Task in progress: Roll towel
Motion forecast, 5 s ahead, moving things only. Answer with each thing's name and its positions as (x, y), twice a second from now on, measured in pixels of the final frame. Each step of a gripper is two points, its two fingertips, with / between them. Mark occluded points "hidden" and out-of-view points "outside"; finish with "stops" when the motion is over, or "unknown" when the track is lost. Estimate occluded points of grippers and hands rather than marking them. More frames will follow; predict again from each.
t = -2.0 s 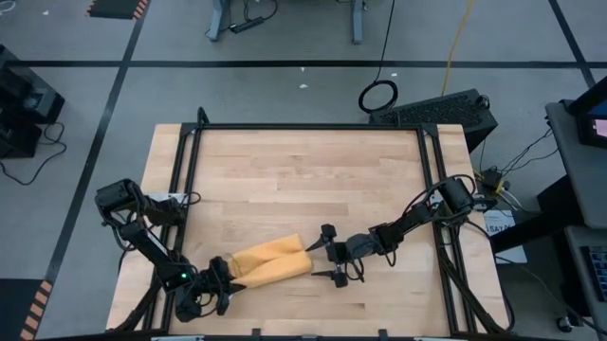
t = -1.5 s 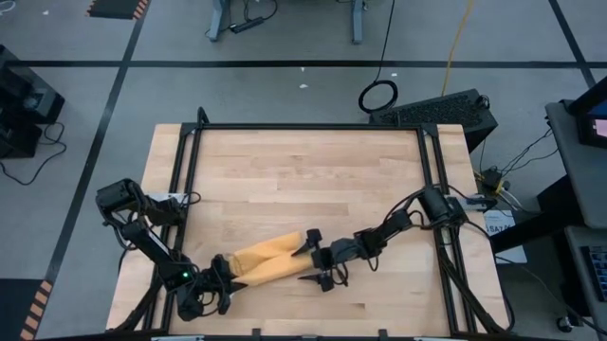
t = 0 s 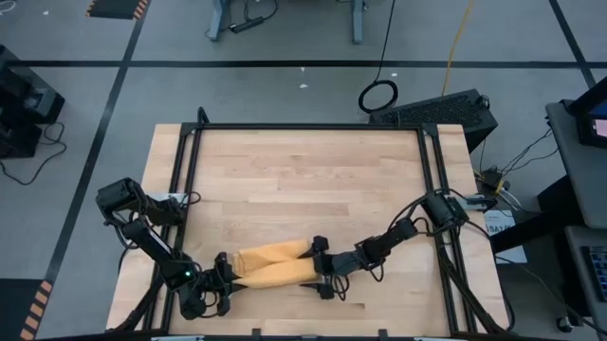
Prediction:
robot's left gripper: (247, 283)/(248, 286) (253, 280)/(253, 283) (251, 288)/(252, 291) (247, 281)/(247, 295) (253, 274)/(252, 292) (260, 275)/(261, 293) (260, 264)/(262, 278) (259, 278)/(259, 281) (260, 281)/(261, 283) stops
robot's right gripper: (299, 284)/(297, 259) (300, 280)/(300, 269) (301, 284)/(301, 283) (302, 285)/(302, 283) (300, 283)/(301, 281) (300, 282)/(300, 280) (300, 282)/(300, 280) (315, 286)/(315, 277) (319, 286)/(321, 265) (300, 292)/(299, 272) (290, 301)/(288, 280)

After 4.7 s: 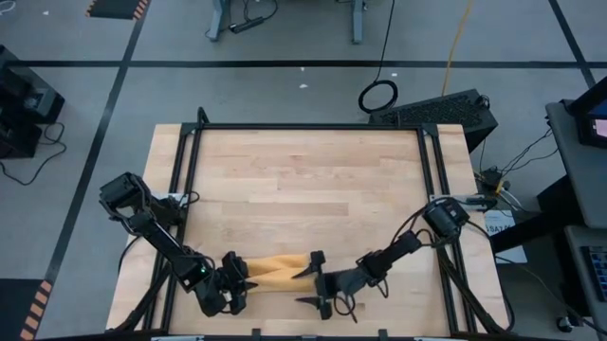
robot's left gripper: (256, 282)/(257, 285) (256, 282)/(256, 285) (257, 282)/(258, 285) (249, 269)/(252, 288) (246, 266)/(247, 290) (251, 270)/(252, 294) (246, 267)/(248, 291) (241, 260)/(246, 286) (243, 259)/(248, 282) (239, 264)/(243, 285) (242, 265)/(245, 287)
robot's right gripper: (295, 299)/(292, 279) (291, 297)/(289, 277) (289, 287)/(288, 267) (289, 282)/(289, 261) stops

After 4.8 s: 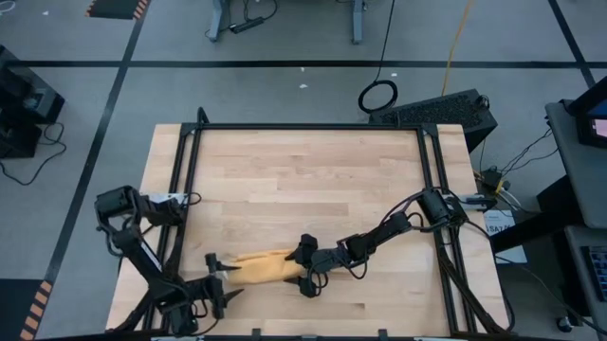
robot's left gripper: (241, 269)/(244, 290) (243, 259)/(248, 284) (242, 264)/(246, 282) (242, 266)/(245, 282) (238, 270)/(241, 287) (238, 270)/(241, 287) (237, 278)/(239, 286) (237, 280)/(238, 287) (234, 272)/(237, 290) (254, 274)/(255, 286) (253, 265)/(253, 266)
robot's right gripper: (288, 279)/(290, 259) (288, 279)/(290, 259) (301, 280)/(300, 257) (296, 279)/(298, 257) (291, 277)/(292, 255) (293, 276)/(293, 255) (294, 272)/(294, 268) (295, 275)/(295, 273) stops

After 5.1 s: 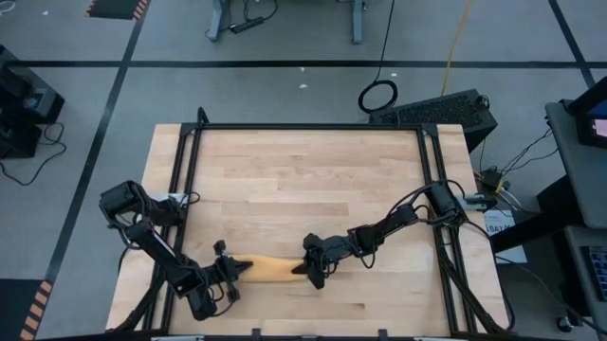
orange towel: (269, 269) (275, 266) (280, 264) (281, 262) (280, 262) (280, 261) (280, 260) (282, 260) (285, 260) stops
robot's left gripper: (252, 264)/(252, 264) (256, 257)/(256, 258) (261, 258)/(261, 258) (262, 257)/(262, 257) (267, 264)/(267, 264) (267, 261)/(268, 261) (252, 259)/(252, 259) (262, 257)/(262, 258) (268, 234)/(268, 235) (276, 219)/(276, 219) (264, 213)/(264, 214)
robot's right gripper: (296, 274)/(296, 273) (313, 273)/(315, 261) (295, 275)/(295, 265) (285, 265)/(285, 265) (284, 265)/(284, 265) (283, 259)/(283, 259) (286, 258)/(286, 258) (294, 257)/(294, 257) (320, 236)/(320, 236) (355, 221)/(355, 221) (363, 216)/(363, 216)

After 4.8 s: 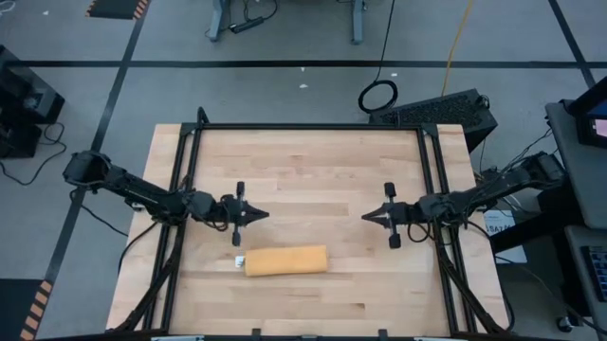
robot's left gripper: (270, 215)/(270, 216) (261, 213)/(261, 214) (260, 215)/(260, 215) (255, 211)/(255, 211) (250, 209)/(250, 209) (244, 206)/(244, 206) (239, 204)/(239, 204) stops
robot's right gripper: (361, 218)/(361, 218) (363, 215)/(363, 215) (364, 216)/(363, 216) (370, 210)/(370, 210) (376, 209)/(376, 209) (382, 209)/(382, 209) (382, 209)/(382, 209) (381, 203)/(381, 203) (381, 196)/(381, 196) stops

